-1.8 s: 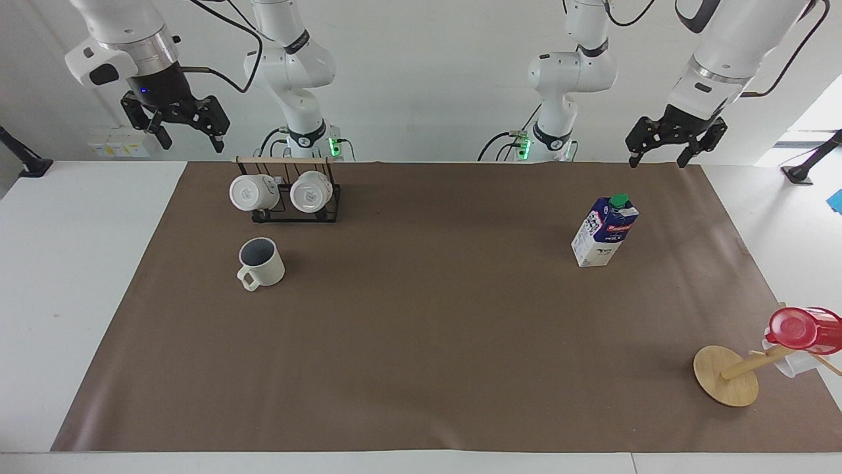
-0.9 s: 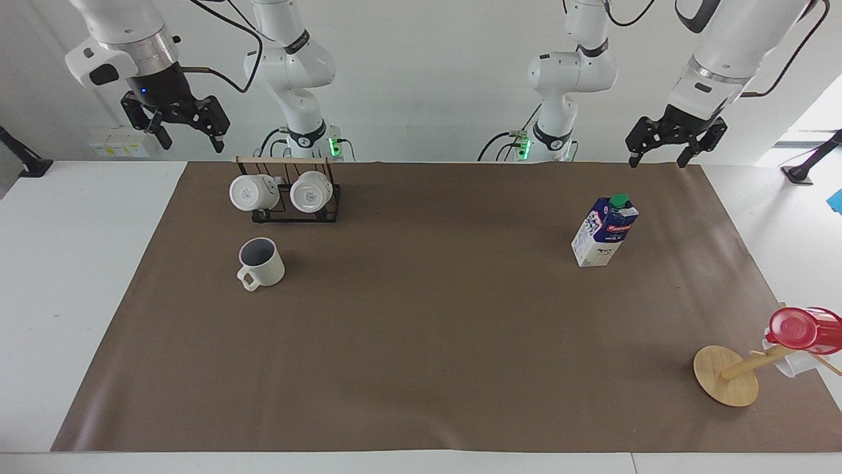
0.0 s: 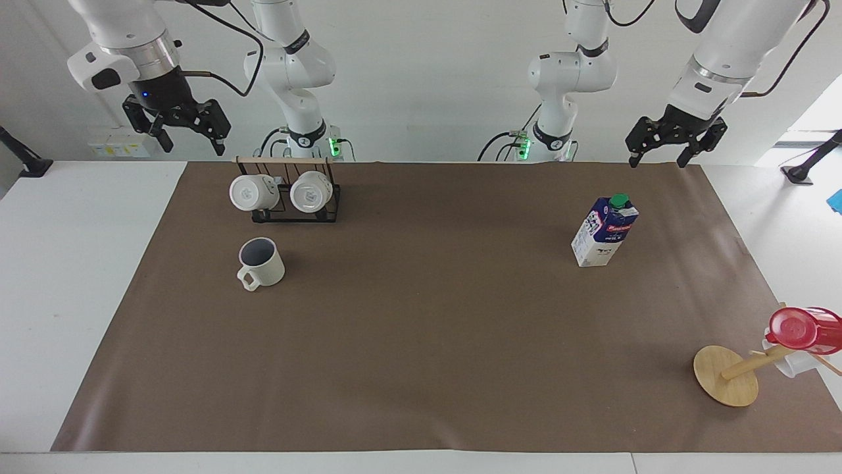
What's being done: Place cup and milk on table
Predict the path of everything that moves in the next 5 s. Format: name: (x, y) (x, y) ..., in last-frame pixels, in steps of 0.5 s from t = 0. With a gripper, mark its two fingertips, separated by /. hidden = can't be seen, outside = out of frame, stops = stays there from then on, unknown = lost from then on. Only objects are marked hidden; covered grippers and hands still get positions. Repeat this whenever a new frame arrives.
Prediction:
robot's left gripper: (635, 165)/(679, 164) (635, 165)/(679, 164) (635, 165)/(680, 164) (635, 165)/(680, 164) (625, 169)/(668, 169) (615, 187)/(656, 187) (604, 207)/(643, 207) (596, 217)/(634, 217) stops
robot's right gripper: (170, 149)/(219, 152) (170, 149)/(219, 153) (173, 162)/(221, 165) (202, 206)/(248, 208) (229, 255)/(270, 258) (243, 260)/(281, 263) (253, 259)/(290, 262) (256, 264)/(292, 266) (267, 267)/(282, 268) (273, 273)/(275, 273) (286, 272)/(288, 272)

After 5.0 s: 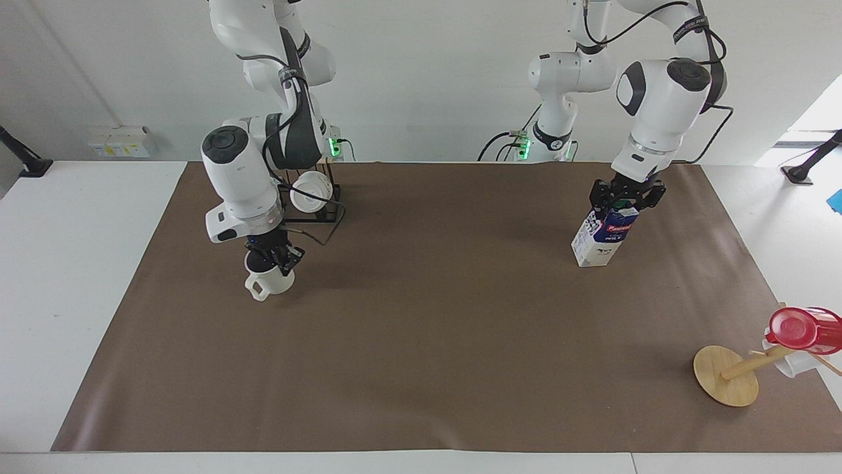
white mug with dark interior: (268, 274) (325, 259) (370, 254) (392, 260) (399, 262) stops
blue and white milk carton: (604, 232) (605, 232) (611, 230) (625, 227) (640, 218) (641, 213) (621, 209) (579, 205) (536, 209) (499, 225) (479, 240)
robot's left gripper: (599, 218)/(630, 218) (603, 220)/(627, 220) (611, 216)/(632, 216) (625, 212)/(647, 212) (645, 199)/(667, 199) (647, 195)/(669, 194) (631, 191)/(652, 189) (579, 187)/(599, 184) (529, 187)/(547, 185) (493, 207)/(510, 206) (473, 228)/(490, 227)
robot's right gripper: (285, 272)/(287, 273) (343, 259)/(345, 260) (384, 254)/(385, 255) (409, 263)/(411, 264) (414, 264)/(415, 265) (406, 261)/(423, 267) (372, 240)/(408, 250) (323, 213)/(363, 221) (258, 183)/(299, 190) (200, 179)/(239, 184) (172, 174)/(217, 178)

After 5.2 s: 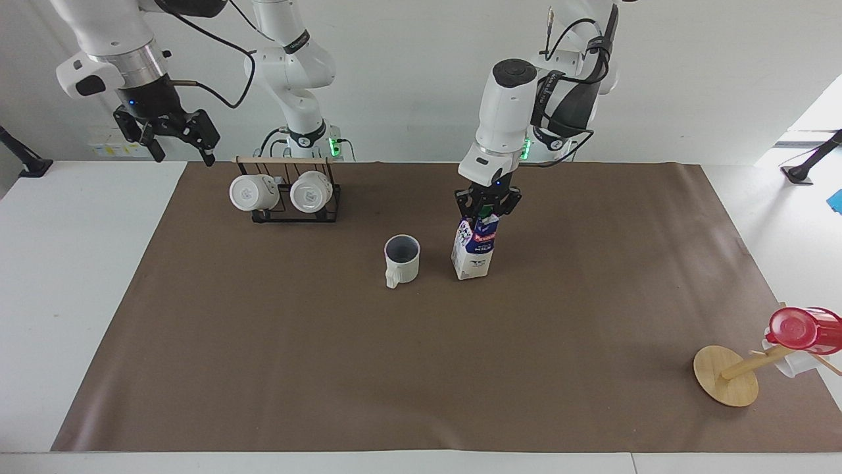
robot's left gripper: (472, 229)/(489, 228) (468, 229)/(486, 227) (459, 226)/(495, 223) (463, 216)/(501, 212) (503, 195)/(545, 189) (595, 185)/(640, 180) (613, 184)/(657, 178) (649, 181)/(694, 177) (639, 176)/(685, 173) stops
robot's right gripper: (162, 159)/(208, 163) (170, 144)/(218, 148) (177, 146)/(226, 149) (181, 142)/(229, 144) (183, 141)/(231, 143) (183, 140)/(231, 142) (184, 140)/(231, 143) (185, 145)/(233, 147) (186, 157)/(233, 159) stops

